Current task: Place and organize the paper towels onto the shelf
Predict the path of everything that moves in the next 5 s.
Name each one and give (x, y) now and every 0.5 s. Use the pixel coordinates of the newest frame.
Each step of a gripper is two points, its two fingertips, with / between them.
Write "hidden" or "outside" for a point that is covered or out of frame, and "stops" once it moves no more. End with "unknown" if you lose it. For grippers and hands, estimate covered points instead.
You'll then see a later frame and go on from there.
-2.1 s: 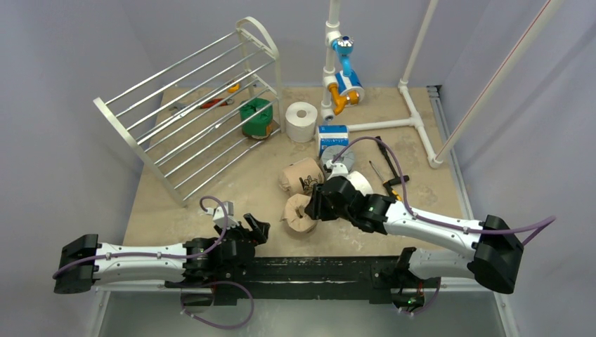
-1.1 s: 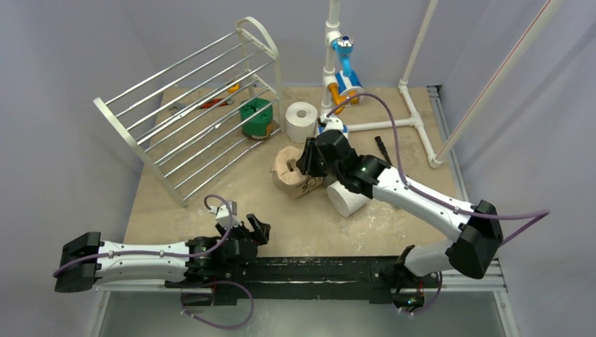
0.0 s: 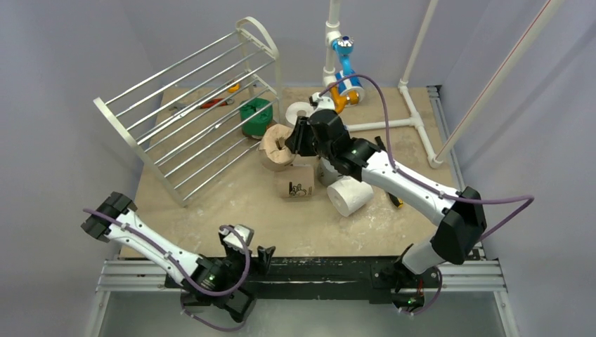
brown wrapped paper roll: (277, 147) (262, 153) (254, 154) (255, 154) (252, 158) (249, 160) (247, 156) (245, 150) (243, 148) stops
robot's left gripper: (250, 234)/(273, 245) (246, 229)/(269, 245) (239, 224)/(264, 237) (224, 187)/(252, 190) (180, 152)/(218, 157) (180, 139)/(221, 150) (184, 126)/(224, 135) (180, 122)/(220, 131) (181, 125)/(221, 134) stops
robot's right gripper: (288, 142)/(295, 142) (270, 147)/(277, 147) (263, 147)/(269, 148) (263, 147)/(270, 147) (261, 151)/(267, 150) (258, 155)/(264, 154) (254, 147)/(261, 148) (255, 143)/(262, 144) (253, 134)/(260, 136) stops

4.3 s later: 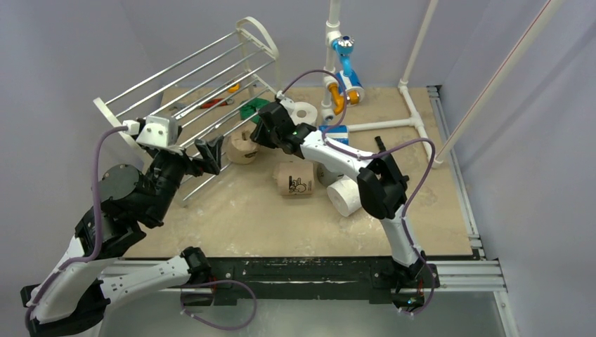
robot's left gripper: (181, 126)/(221, 135) (180, 127)/(219, 136) (182, 128)/(222, 137) (183, 130)/(222, 139) (183, 131)/(222, 140) (183, 131)/(222, 140) (184, 132)/(223, 140) (184, 133)/(223, 142) stops
robot's right gripper: (254, 136)/(260, 138) (252, 136)/(258, 138) (251, 134)/(257, 137) (249, 134)/(255, 137) (244, 130)/(254, 136) (247, 134)/(262, 141) (244, 130)/(261, 135) (245, 145)/(267, 144) (239, 158)/(263, 150) (237, 156)/(261, 149) (230, 157)/(255, 151)

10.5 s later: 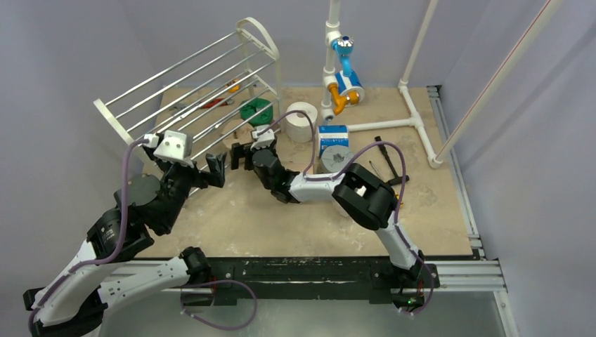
robot's right gripper: (231, 150)/(257, 144) (239, 146)/(263, 139) (248, 156)/(262, 151) (243, 152)/(253, 149) (242, 155)/(252, 152) (238, 150)/(247, 148) (239, 153)/(249, 150) (238, 155)/(251, 152) (238, 156)/(250, 154) (237, 153)/(251, 151) (243, 158)/(258, 155)

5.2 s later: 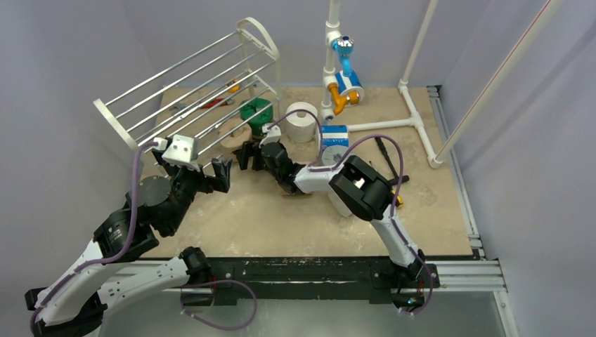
robot's left gripper: (194, 149)/(230, 158) (194, 149)/(230, 158) (194, 149)/(230, 158) (194, 150)/(230, 158) (190, 152)/(226, 160) (203, 159)/(237, 170) (242, 171)/(270, 183) (262, 169)/(285, 171) (276, 174)/(293, 169) (277, 175)/(293, 169) (267, 175)/(286, 169)
robot's right gripper: (237, 156)/(258, 152) (230, 152)/(252, 148) (235, 152)/(258, 150) (238, 156)/(262, 152) (236, 145)/(261, 138) (278, 169)/(303, 161) (300, 181)/(322, 177) (306, 181)/(326, 178) (314, 188)/(333, 182) stops

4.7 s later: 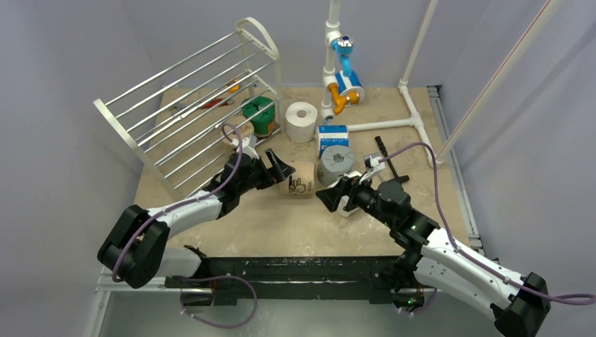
brown wrapped paper roll with black print: (295, 178) (295, 178) (295, 178) (298, 177) (295, 178) (285, 182) (268, 198) stops
robot's left gripper: (275, 175)/(292, 169) (269, 176)/(287, 171) (277, 177)/(294, 172) (286, 177)/(296, 174) (288, 173)/(291, 172) (280, 179)/(285, 180) (267, 199)/(272, 202) (260, 189)/(286, 203) (232, 176)/(261, 187) (211, 180)/(240, 188) (201, 178)/(231, 187)
robot's right gripper: (316, 192)/(336, 185) (316, 192)/(335, 186) (316, 193)/(336, 186) (316, 193)/(335, 187) (316, 193)/(335, 187) (317, 192)/(337, 185) (318, 190)/(339, 184) (319, 192)/(340, 187) (306, 193)/(327, 186) (266, 181)/(288, 171) (267, 195)/(288, 183)

